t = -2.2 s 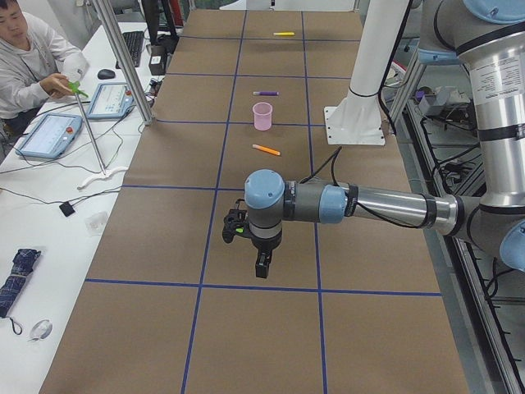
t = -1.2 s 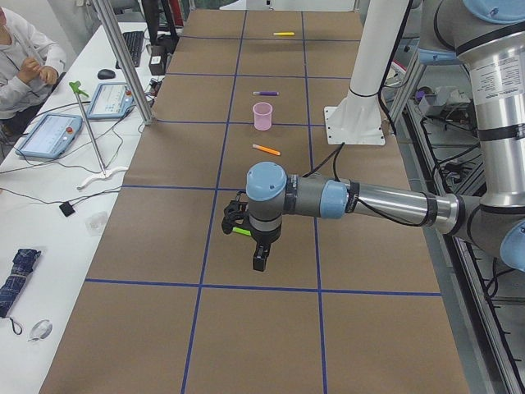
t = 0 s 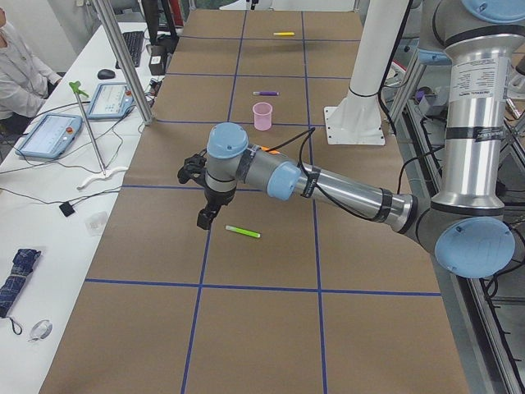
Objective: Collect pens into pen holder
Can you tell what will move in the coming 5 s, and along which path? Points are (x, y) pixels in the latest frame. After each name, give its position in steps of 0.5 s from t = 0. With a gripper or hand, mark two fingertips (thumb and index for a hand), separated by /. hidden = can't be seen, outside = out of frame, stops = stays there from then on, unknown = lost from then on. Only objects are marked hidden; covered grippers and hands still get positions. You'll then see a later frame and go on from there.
green pen: (243, 231) (243, 231) (243, 231) (243, 231) (243, 231) (243, 231) (242, 229) (241, 217) (239, 205) hidden hidden
robot's left gripper: (207, 228)/(224, 206) (217, 235)/(230, 214) (229, 240)/(239, 220) (234, 238)/(242, 222) (235, 235)/(240, 225) (234, 235)/(239, 226) (236, 234)/(239, 228) (237, 232)/(239, 228) (232, 206)/(235, 203) (226, 144)/(229, 141) (247, 96)/(250, 94)
robot's right gripper: (252, 12)/(248, 5) (251, 22)/(247, 15) stops

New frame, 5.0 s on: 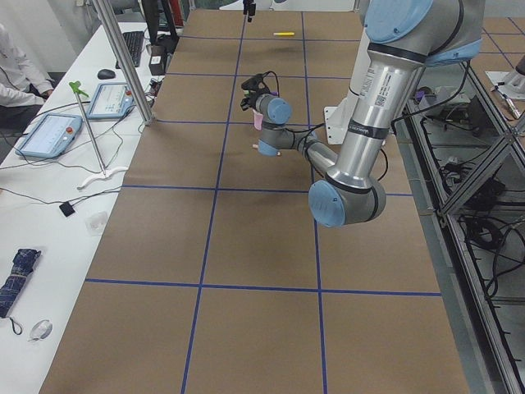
green pen: hidden hidden (260, 96) (261, 104) (262, 113) hidden hidden hidden hidden hidden (262, 114)
human hand on the right: outside outside outside outside (44, 83)/(47, 91) (19, 45)/(18, 43) (4, 24)/(1, 16) stops
robot's left gripper: (245, 98)/(248, 96) (258, 87)/(261, 85) (258, 91)/(261, 90) (253, 94)/(265, 87) (246, 90)/(261, 81) (235, 107)/(249, 96) (235, 122)/(245, 106) (241, 132)/(251, 116) stops
robot's right gripper: (249, 23)/(245, 16) (249, 23)/(245, 16) (248, 23)/(244, 16) (248, 23)/(244, 16) (247, 23)/(243, 17) (247, 31)/(244, 25) (248, 51)/(247, 44) (255, 81)/(254, 72) (261, 94)/(261, 85) (263, 97)/(263, 90) (264, 96)/(264, 91)

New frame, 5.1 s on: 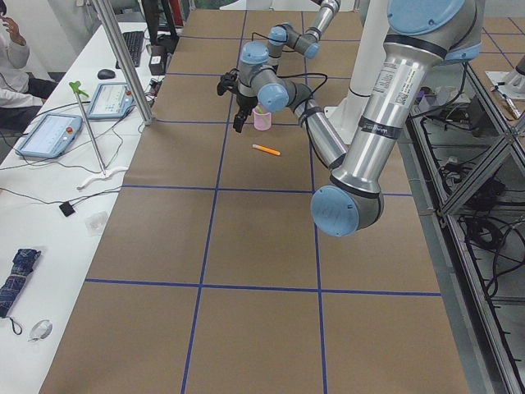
human hand on the right: (5, 26)/(2, 20) (5, 26)/(1, 19) (5, 26)/(1, 19) (5, 25)/(1, 18) (4, 24)/(1, 17) (9, 30)/(5, 24) (22, 45)/(19, 40) (36, 61)/(36, 60) (51, 78)/(53, 80) (55, 82)/(57, 85) (55, 82)/(57, 85)
robot's left gripper: (238, 132)/(248, 116) (238, 132)/(248, 116) (238, 132)/(248, 116) (238, 132)/(248, 117) (238, 133)/(248, 117) (238, 134)/(248, 118) (237, 142)/(251, 128) stops
robot's right gripper: (264, 97)/(264, 91) (264, 97)/(264, 93) (264, 97)/(265, 93) (264, 97)/(265, 94) (264, 96)/(264, 94) (250, 87)/(250, 85) (249, 82)/(248, 81) (256, 91)/(255, 90) (254, 94)/(254, 93) (255, 96)/(255, 94) (251, 93)/(252, 89)

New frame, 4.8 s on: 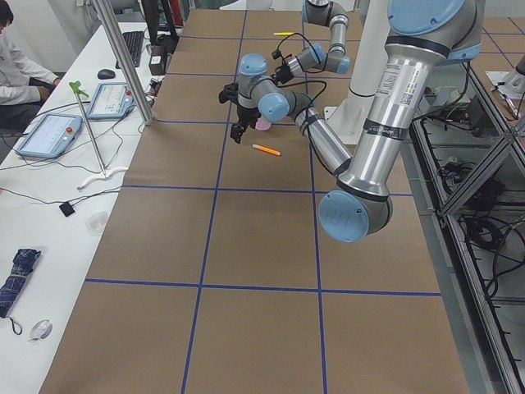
robot's left gripper: (238, 142)/(252, 129) (245, 146)/(254, 131) (256, 146)/(262, 131) (255, 147)/(261, 134) (256, 147)/(260, 139) (261, 149)/(265, 142) (265, 151)/(268, 144) stops
robot's right gripper: (254, 94)/(254, 90) (241, 93)/(243, 87) (229, 77)/(232, 70) (229, 56)/(229, 49) (232, 51)/(231, 44) stops

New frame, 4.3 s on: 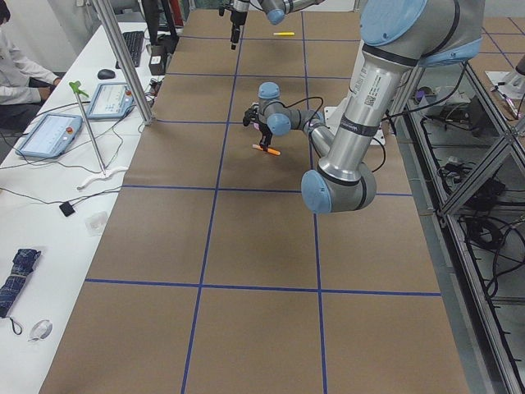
orange pen: (267, 149) (267, 149) (267, 149) (267, 149) (258, 129) (250, 109) (248, 99) (253, 99) (258, 107) (263, 116) (263, 117)
robot's left gripper: (266, 151)/(268, 145) (264, 152)/(267, 147) (264, 153)/(266, 148) (264, 151)/(266, 148) (259, 139)/(260, 136) (247, 103)/(248, 100) (245, 100)/(247, 97) (251, 96)/(253, 93) (251, 98)/(254, 95) (249, 103)/(260, 89) (249, 108)/(260, 93)

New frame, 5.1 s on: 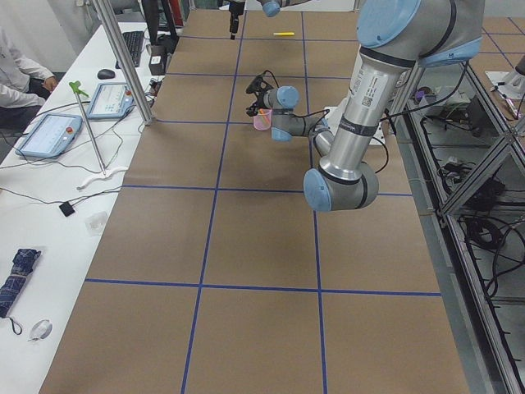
robot's left gripper: (247, 110)/(259, 95) (231, 122)/(242, 106) (221, 126)/(231, 108) stops
robot's right gripper: (233, 41)/(232, 34) (248, 31)/(245, 23) (269, 29)/(266, 22) (276, 32)/(275, 25) (277, 35)/(276, 28) (280, 36)/(279, 30) (282, 36)/(281, 31) (282, 37)/(281, 33) (282, 38)/(281, 34) (282, 38)/(281, 35) (277, 38)/(277, 37)

